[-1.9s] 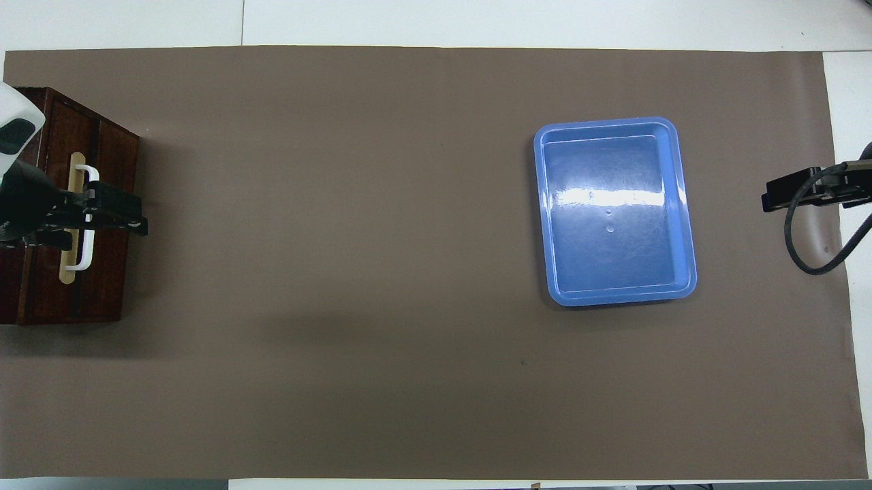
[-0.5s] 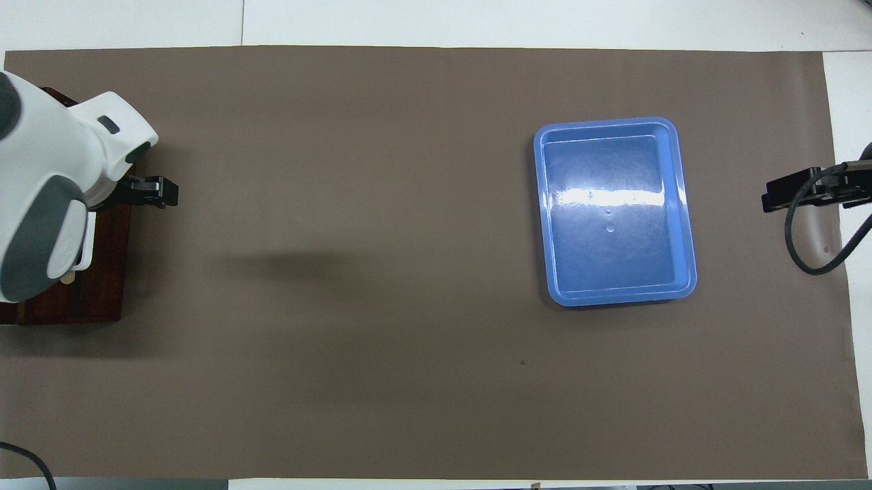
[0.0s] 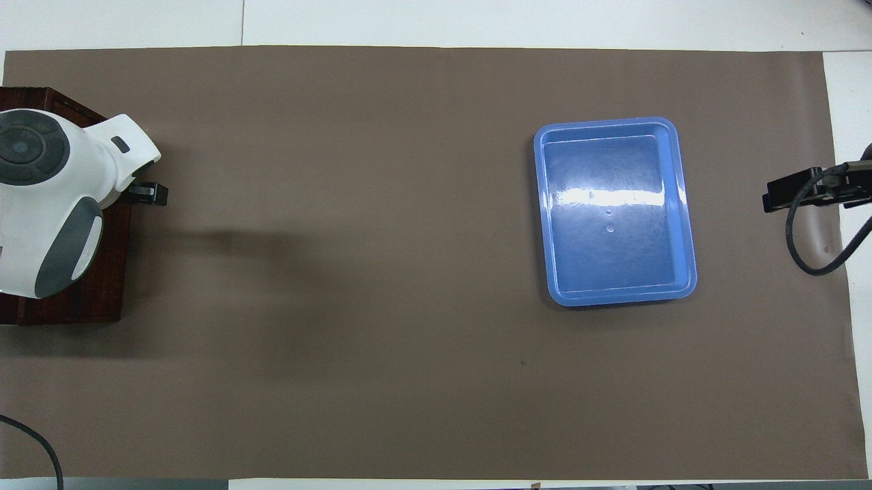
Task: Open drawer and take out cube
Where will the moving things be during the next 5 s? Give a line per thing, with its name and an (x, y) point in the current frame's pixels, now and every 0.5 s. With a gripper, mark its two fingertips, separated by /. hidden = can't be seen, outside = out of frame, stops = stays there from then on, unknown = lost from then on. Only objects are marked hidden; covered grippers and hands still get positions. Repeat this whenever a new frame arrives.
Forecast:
wooden drawer with white handle: (14, 215) (16, 215) (53, 215) (76, 215) (100, 215) (114, 215) stops
yellow cube: hidden hidden (74, 220) hidden hidden hidden (136, 223) stops
robot's left gripper: (145, 195)/(80, 187) (148, 207)/(87, 201) (214, 205)/(156, 199) (241, 208)/(184, 204) (262, 211)/(207, 208) (264, 205)/(206, 206) (197, 179)/(133, 198) (126, 169)/(78, 212) (126, 191)/(93, 240) (132, 193)/(113, 236) (127, 191)/(115, 221)
robot's right gripper: (846, 198)/(771, 202) (847, 198)/(772, 202) (834, 204)/(761, 202) (826, 204)/(752, 203) (825, 204)/(751, 205) (822, 201)/(750, 209) (826, 204)/(755, 208) (818, 212)/(747, 208) (755, 251)/(695, 225) (648, 251)/(610, 204) (552, 258)/(524, 206)

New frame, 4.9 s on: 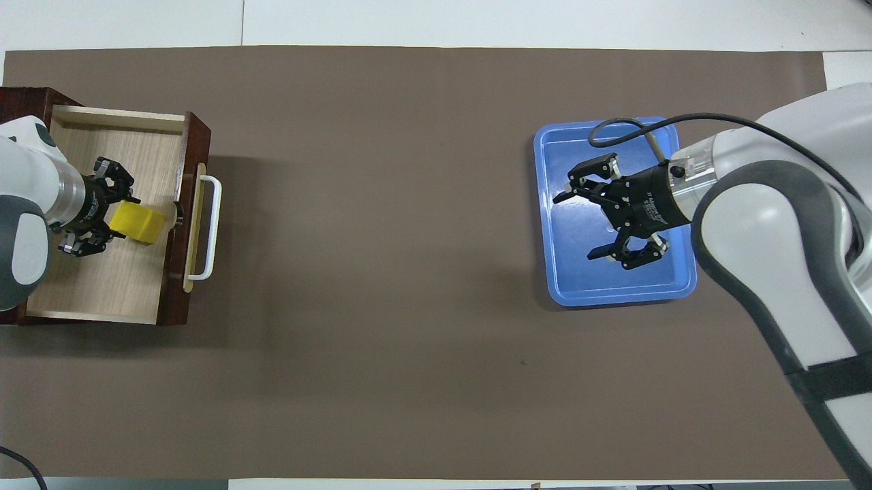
yellow cube: (136, 223) (121, 199) (233, 205) (353, 240) (398, 267) (399, 260) (400, 255) stops
robot's left gripper: (130, 195)/(117, 225) (107, 166)/(95, 200) (216, 184)/(215, 220) (350, 224)/(357, 258) (375, 252)/(385, 285) (376, 246)/(387, 278) stops
robot's right gripper: (562, 256)/(533, 205) (499, 266)/(481, 210) (472, 280)/(459, 223) (434, 273)/(427, 217) (414, 259)/(409, 204) (405, 281)/(393, 228) (396, 286)/(382, 232) (398, 285)/(385, 231) (401, 285)/(387, 231) (395, 275)/(386, 242) (396, 272)/(387, 240)

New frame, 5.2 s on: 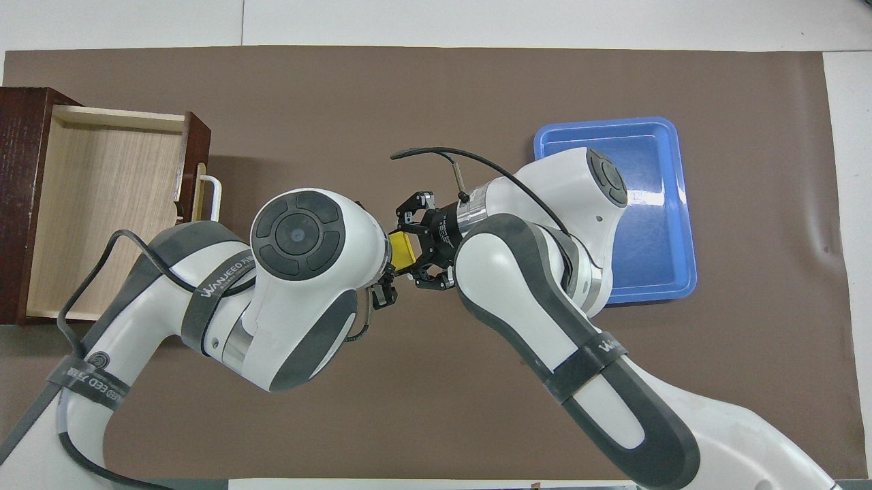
wooden drawer with white handle: (114, 215) (114, 215) (114, 215) (97, 215) (51, 215) (18, 215) stops
yellow cube: (401, 250) (442, 221) (580, 187) (628, 216) (624, 235) stops
robot's left gripper: (365, 233)/(382, 278) (280, 191)/(295, 244) (208, 181)/(210, 235) (179, 175)/(179, 230) (112, 171)/(109, 226) (71, 173)/(66, 229) (60, 174)/(54, 230) (90, 173)/(76, 228) (93, 184)/(42, 232) (117, 217)/(42, 235) (122, 243)/(46, 253)
robot's right gripper: (399, 268)/(390, 236) (437, 243)/(430, 210) (570, 207)/(565, 175) (622, 232)/(617, 203) (618, 250)/(613, 223) (624, 259)/(615, 213) (638, 239)/(624, 189) (707, 232)/(667, 185) (781, 215)/(714, 200) (822, 216)/(749, 226) (813, 227)/(742, 237)

